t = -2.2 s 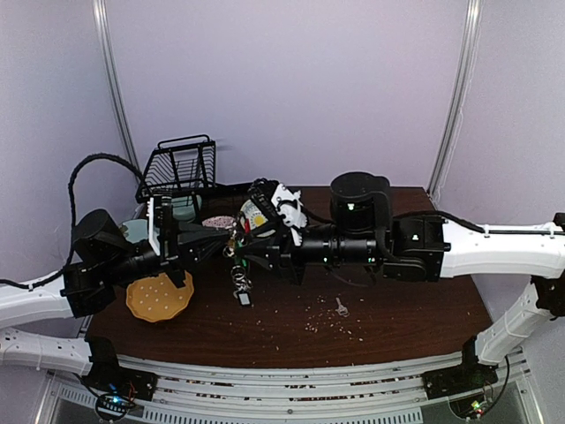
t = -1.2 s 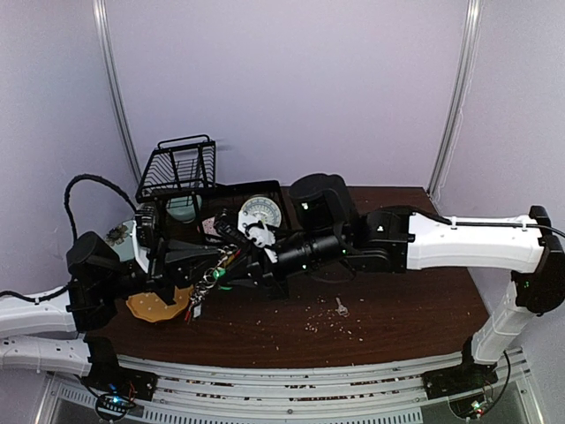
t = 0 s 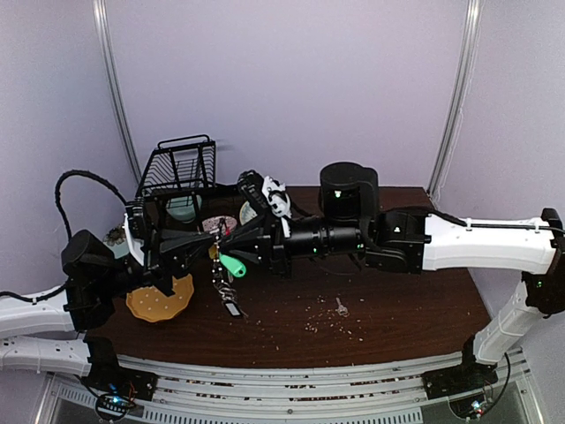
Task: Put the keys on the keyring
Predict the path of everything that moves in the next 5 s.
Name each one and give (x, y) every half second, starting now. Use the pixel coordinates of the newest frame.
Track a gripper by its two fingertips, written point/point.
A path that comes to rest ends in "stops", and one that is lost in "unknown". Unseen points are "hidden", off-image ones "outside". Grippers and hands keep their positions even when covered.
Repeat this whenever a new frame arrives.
large keyring with red grip and tagged keys: (224, 256) (224, 253) (223, 253) (248, 249) (258, 255) (252, 258) (250, 260) (242, 267) (242, 258) (227, 264) (220, 268)
left gripper: (215, 236)/(215, 239) (215, 233)/(215, 237) (214, 233)/(214, 237) (225, 226)/(227, 237) (236, 230)/(238, 243) (242, 244)/(243, 251) (242, 242)/(242, 247) (238, 237)/(238, 240) (236, 237)/(236, 241) (229, 246)/(229, 251) (223, 245)/(223, 249)
right gripper: (220, 242)/(220, 249) (217, 237)/(218, 244) (216, 233)/(217, 238) (240, 227)/(241, 231) (253, 232)/(253, 237) (245, 238)/(246, 243) (245, 239)/(245, 244) (248, 256)/(246, 276) (242, 240)/(239, 258) (233, 250)/(230, 267) (227, 252)/(223, 269)

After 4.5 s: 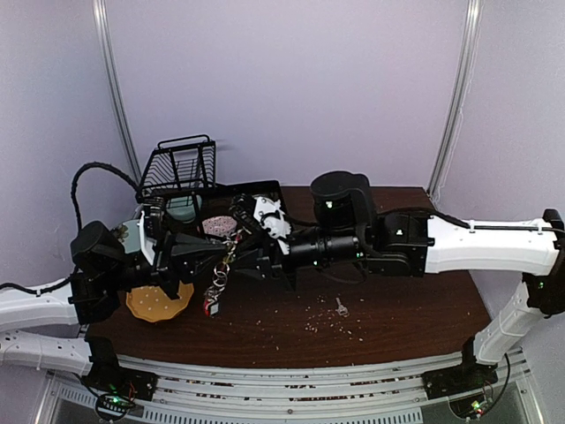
large keyring with red grip and tagged keys: (226, 265) (219, 268) (236, 260) (237, 274) (235, 275) (239, 272) (257, 252) (257, 246) (254, 244) (251, 242) (250, 241)
left gripper: (229, 247)/(229, 252) (223, 245)/(223, 249) (223, 240)/(223, 244) (227, 246)/(227, 250) (227, 247)/(227, 253) (227, 240)/(228, 247) (213, 214)/(216, 240) (219, 216)/(224, 241) (223, 216)/(229, 241) (226, 217)/(232, 241) (224, 223)/(230, 239)
right gripper: (232, 251)/(229, 268) (226, 253)/(223, 269) (263, 230)/(259, 254) (261, 221)/(258, 249) (246, 246)/(251, 265) (252, 263)/(255, 270) (276, 249)/(278, 254) (275, 243)/(276, 249) (268, 241)/(269, 248) (262, 239)/(264, 246) (260, 238)/(262, 245)

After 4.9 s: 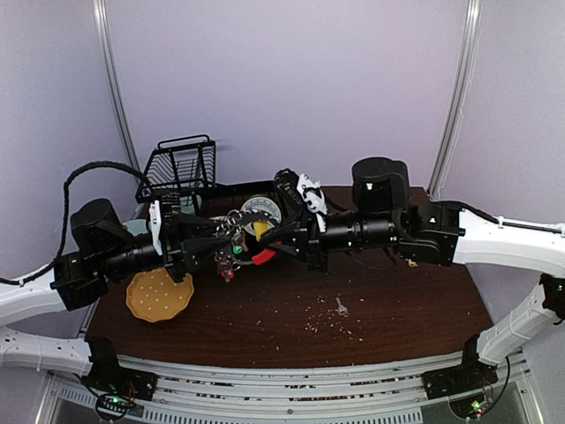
large keyring with red grip and tagged keys: (250, 240) (247, 243) (248, 243) (252, 243) (259, 262) (259, 274) (258, 273) (259, 270) (259, 270) (258, 271) (256, 274)
left gripper: (224, 223)/(231, 239) (220, 227)/(223, 234) (216, 229)/(218, 236) (221, 228)/(222, 238) (217, 226)/(222, 246) (228, 257)/(229, 279) (229, 261)/(229, 274) (213, 244)/(215, 264) (224, 255)/(225, 275) stops
right gripper: (260, 238)/(262, 245) (259, 239)/(260, 246) (260, 239)/(261, 246) (263, 240)/(265, 247) (274, 259)/(276, 264) (274, 268)/(276, 274) (273, 267)/(275, 273) (274, 266)/(276, 271) (274, 265)/(276, 270) (273, 267)/(274, 272) (270, 269)/(272, 274)

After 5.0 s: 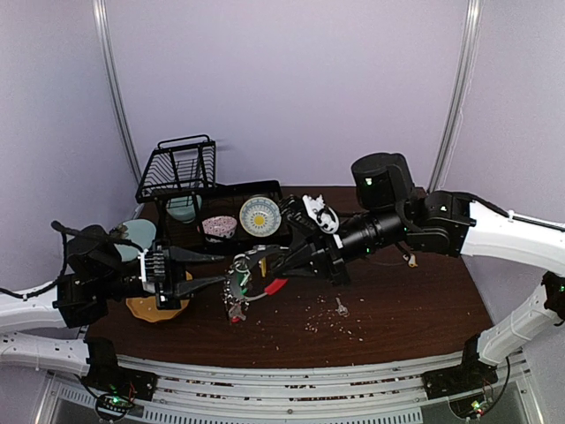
large keyring with red grip and tagged keys: (256, 274) (254, 272) (249, 267) (247, 266) (246, 265) (245, 270) (248, 270) (253, 267) stops
left gripper: (225, 258)/(226, 278) (224, 257)/(224, 276) (222, 253)/(222, 266) (222, 249)/(222, 262) (222, 247)/(222, 259) (209, 235)/(212, 253) (209, 233)/(213, 258) (217, 244)/(218, 270) (223, 244)/(226, 266) (229, 245)/(230, 263) (232, 251)/(231, 266)

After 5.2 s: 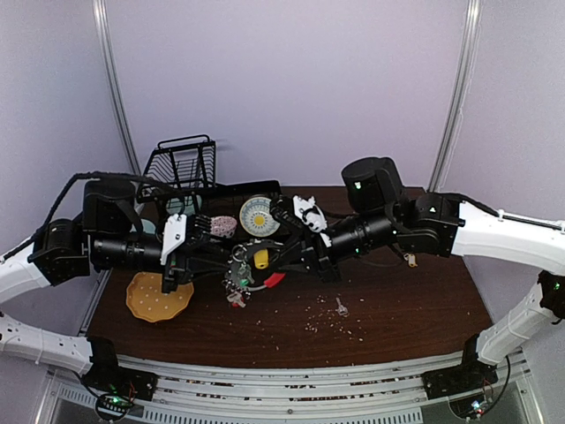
large keyring with red grip and tagged keys: (255, 266) (256, 267) (257, 267) (258, 267) (258, 265) (258, 266) (255, 272) (244, 292) (265, 285) (269, 276) (268, 277)
left gripper: (232, 254)/(231, 268) (227, 256)/(227, 266) (224, 253)/(226, 268) (226, 251)/(227, 271) (232, 253)/(232, 262) (233, 254)/(233, 260) (234, 258)/(234, 263) (238, 268)/(238, 273) (257, 274)/(257, 278) (266, 261)/(266, 265) (264, 261)/(264, 265)
right gripper: (268, 263)/(270, 269) (269, 264)/(271, 269) (271, 264)/(272, 269) (271, 264)/(273, 269) (272, 263)/(274, 268) (272, 263)/(274, 269) (274, 260)/(275, 267) (283, 245)/(281, 259) (276, 244)/(277, 264) (269, 256)/(269, 267) (260, 260)/(261, 267)

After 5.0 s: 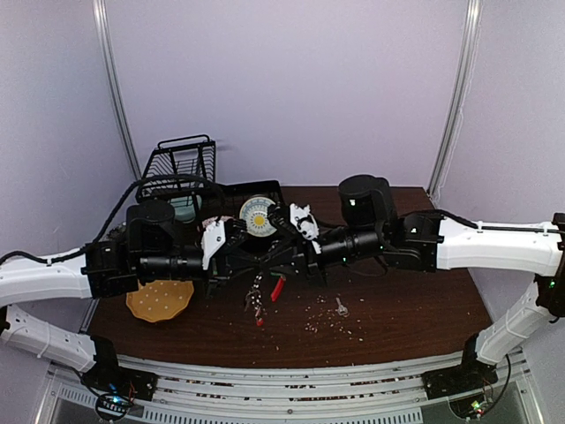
large keyring with red grip and tagged keys: (267, 277) (268, 278) (268, 280) (262, 279) (257, 280) (247, 286) (245, 293) stops
small key with pale yellow tag: hidden (410, 260) hidden hidden hidden hidden hidden (410, 260) (410, 260) (397, 262) (365, 268)
left gripper: (264, 261)/(264, 265) (263, 259)/(263, 264) (262, 262)/(262, 266) (259, 263)/(259, 268) (252, 266)/(252, 270) (237, 276)/(237, 280) (233, 283)/(233, 287) (234, 283)/(234, 286) (234, 282)/(234, 286) stops
right gripper: (260, 261)/(260, 267) (270, 247)/(270, 255) (262, 257)/(263, 264) (258, 260)/(259, 267) (262, 258)/(264, 268) (275, 255)/(279, 276) (305, 247)/(307, 267) (370, 226)/(378, 237) (400, 249)/(408, 252) (393, 261)/(399, 263) (361, 265)/(366, 267)

